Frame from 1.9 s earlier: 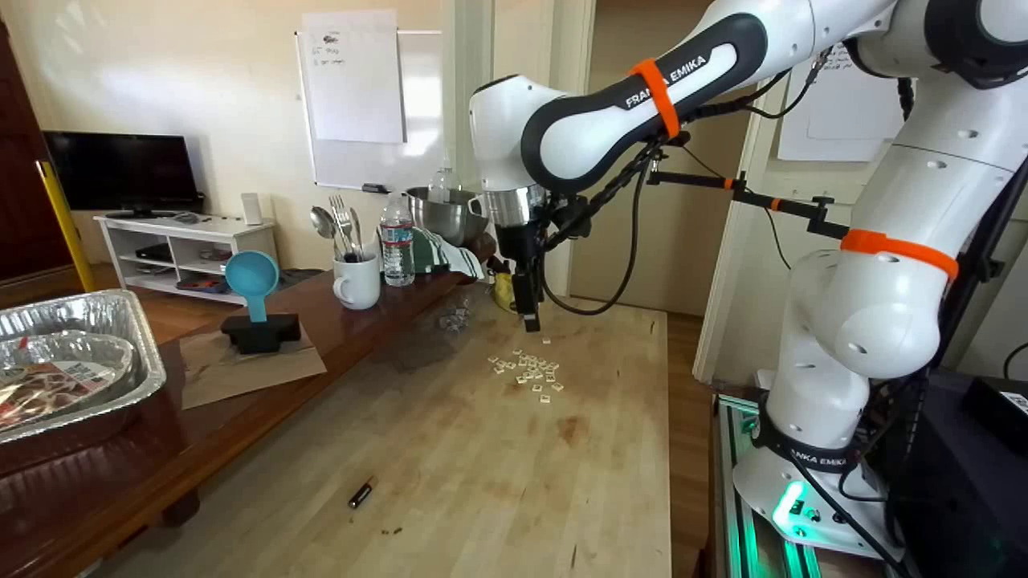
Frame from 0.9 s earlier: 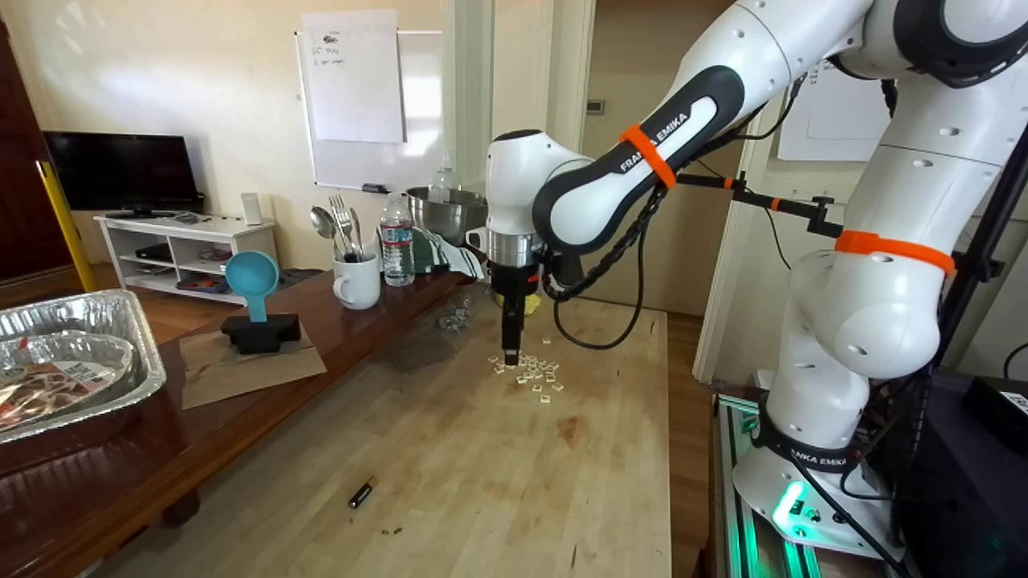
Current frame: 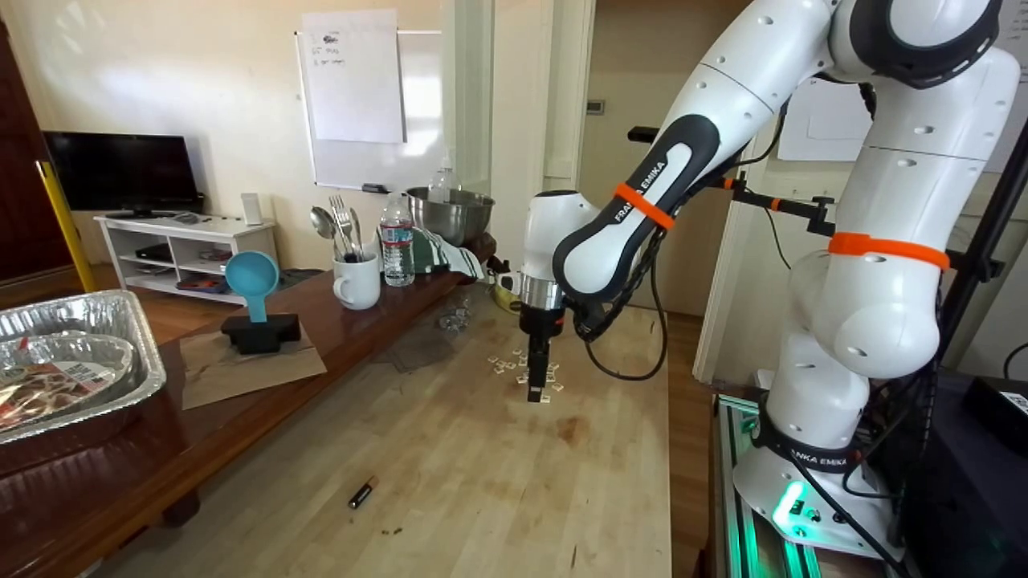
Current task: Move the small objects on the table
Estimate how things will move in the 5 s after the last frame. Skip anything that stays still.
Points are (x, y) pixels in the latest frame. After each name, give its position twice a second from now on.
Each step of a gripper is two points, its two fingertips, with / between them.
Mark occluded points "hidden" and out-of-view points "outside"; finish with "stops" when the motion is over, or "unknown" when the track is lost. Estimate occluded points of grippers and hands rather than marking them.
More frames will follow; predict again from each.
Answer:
small cream letter tile: (545, 398) (545, 398) (545, 398) (545, 398) (545, 398) (542, 399) (533, 400) (524, 402) stops
gripper: (534, 373)/(535, 399) (537, 370)/(538, 397) (539, 390)/(539, 402) (543, 398)/(543, 399) (546, 395)/(546, 395) (537, 396)/(537, 397) (523, 396)/(523, 396) (513, 399)/(513, 400) (517, 397)/(517, 397) (528, 388)/(528, 389) (535, 381)/(535, 381)

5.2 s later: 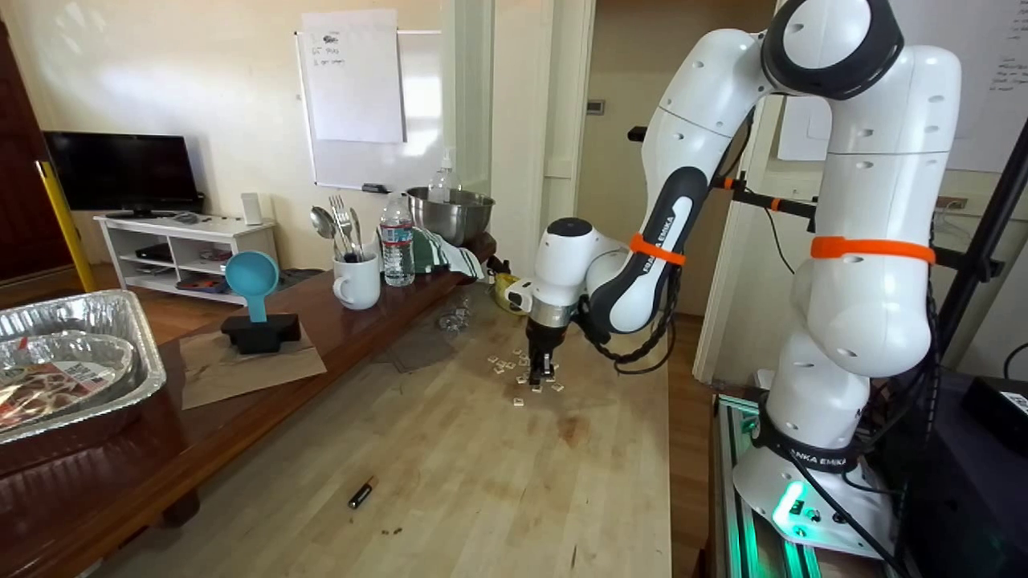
small cream letter tile: (537, 387) (534, 390) (532, 393) (530, 396) (532, 395) (528, 395) (522, 395) stops

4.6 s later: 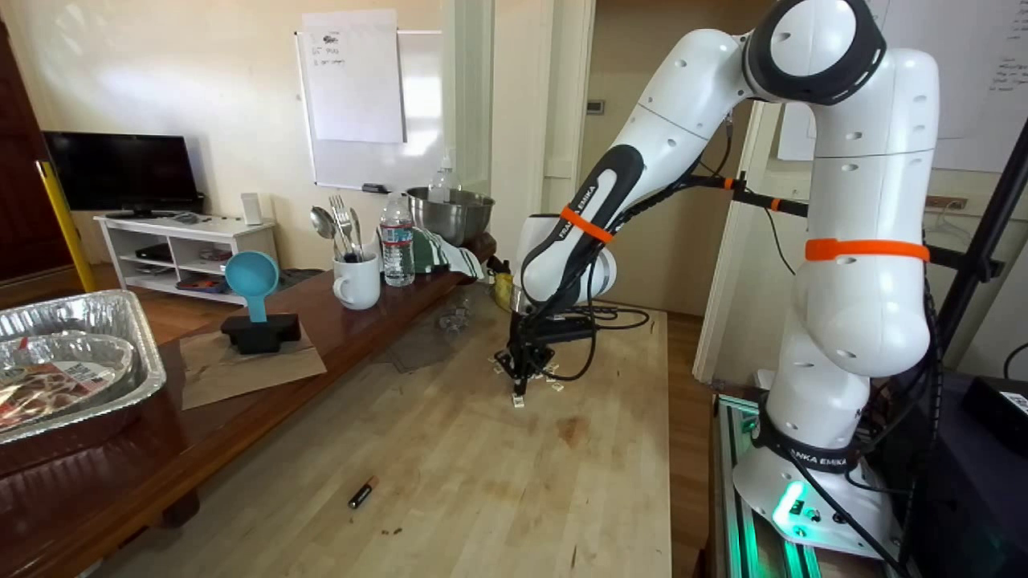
gripper: (520, 393)/(520, 393) (521, 393)/(521, 393) (524, 387)/(524, 387) (529, 373)/(529, 373) (524, 365)/(524, 365) (520, 371)/(520, 371) (519, 376)/(519, 376) (512, 384)/(511, 384) stops

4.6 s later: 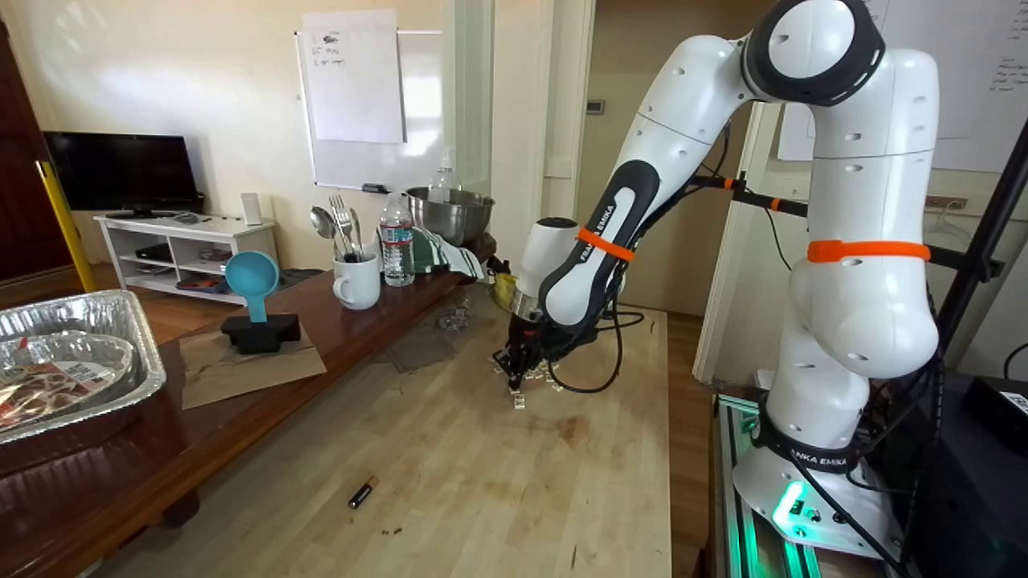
gripper: (514, 386)/(513, 387) (517, 389)/(516, 389) (518, 390)/(518, 390) (522, 386)/(522, 386) (528, 377)/(527, 377) (530, 370)/(530, 370) (528, 371)/(528, 371) (520, 375)/(519, 375) (512, 383)/(512, 384) stops

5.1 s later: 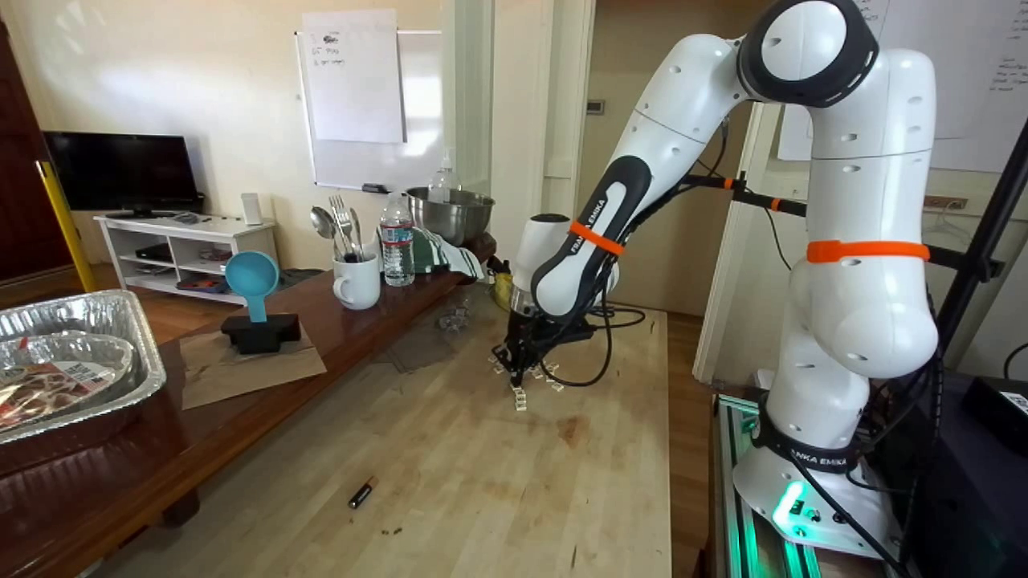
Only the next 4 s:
gripper: (516, 383)/(516, 383) (520, 386)/(520, 386) (522, 387)/(521, 387) (523, 387)/(523, 387) (526, 388)/(526, 388) (526, 387)/(526, 387) (526, 384)/(523, 385) (533, 373)/(516, 385) (527, 359)/(507, 383)

